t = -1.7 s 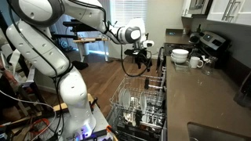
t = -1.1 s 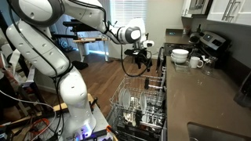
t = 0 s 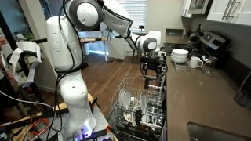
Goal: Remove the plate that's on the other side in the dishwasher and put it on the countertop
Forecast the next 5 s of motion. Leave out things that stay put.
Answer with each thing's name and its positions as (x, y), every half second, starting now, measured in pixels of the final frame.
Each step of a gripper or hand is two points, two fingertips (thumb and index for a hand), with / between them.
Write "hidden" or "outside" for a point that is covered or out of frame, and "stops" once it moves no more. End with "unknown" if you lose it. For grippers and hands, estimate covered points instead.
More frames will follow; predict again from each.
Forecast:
human hand: (5, 39)/(6, 42) (10, 58)/(11, 62) (15, 77)/(15, 82) (15, 79)/(16, 84) stops
gripper: (157, 78)/(146, 76) (154, 81)/(145, 79) (150, 86)/(141, 83) (147, 90)/(138, 86) (147, 91)/(138, 88) (147, 96)/(138, 92) (145, 97)/(141, 95) (144, 96)/(143, 96) stops

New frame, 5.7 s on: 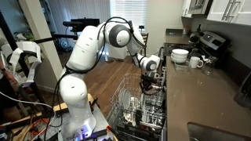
white plate: (143, 101) (143, 101) (143, 100) (142, 97) (140, 95) (140, 95) (138, 91) (137, 87) (135, 82) (136, 79) (139, 79)
gripper: (143, 94)/(143, 93) (143, 92)/(143, 92) (143, 92)/(143, 91) (142, 89)/(141, 89) (140, 87)/(140, 87) (139, 87)/(139, 87) (137, 84)/(137, 84) (136, 80)/(135, 80) (133, 75)/(132, 75) (133, 71)/(132, 71) (136, 71)/(135, 71)

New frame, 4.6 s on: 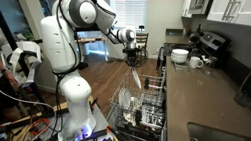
white plate: (136, 78) (139, 79) (141, 80) (141, 79) (140, 78) (139, 78) (139, 76) (142, 75) (146, 74) (148, 74) (148, 74)
gripper: (134, 71)/(133, 71) (136, 71)/(135, 72) (137, 74)/(136, 74) (137, 72)/(136, 72) (136, 72)/(136, 72) (135, 72)/(134, 72) (133, 69)/(133, 70) (137, 70)/(136, 70) (140, 69)/(140, 70) (141, 69)/(141, 69) (143, 69)/(142, 69)

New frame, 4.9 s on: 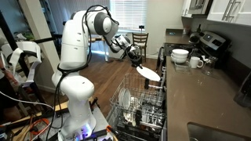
white plate: (148, 74) (149, 74) (151, 74) (153, 73) (155, 73) (160, 74) (161, 75) (162, 76) (163, 77) (165, 77) (167, 77)
gripper: (142, 69)/(142, 69) (142, 69)/(142, 70) (142, 71)/(142, 71) (144, 70)/(144, 71) (148, 69)/(148, 69) (152, 70)/(152, 71) (153, 71)/(153, 71) (153, 71)/(153, 72) (155, 73)/(154, 73) (159, 72)/(158, 73) (159, 73)/(159, 73)

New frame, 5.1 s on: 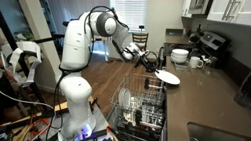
white plate: (167, 77) (168, 79) (169, 79) (171, 80) (172, 81) (173, 81) (174, 82) stops
gripper: (159, 73)/(158, 74) (159, 75)/(158, 75) (161, 75)/(160, 75) (162, 76)/(162, 76) (163, 76)/(163, 76) (165, 77)/(164, 77) (165, 77)/(165, 78) (165, 77)/(165, 78) stops

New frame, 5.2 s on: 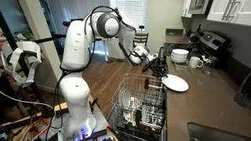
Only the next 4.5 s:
white plate: (175, 83) (176, 84) (177, 84) (178, 85) stops
gripper: (168, 77)/(165, 79) (169, 78)/(166, 80) (168, 78)/(165, 80) (168, 78)/(165, 80) (169, 78)/(166, 81) (167, 77)/(164, 79) (162, 76)/(159, 77) (158, 73)/(154, 75) (156, 68)/(149, 72) (153, 65)/(145, 70)

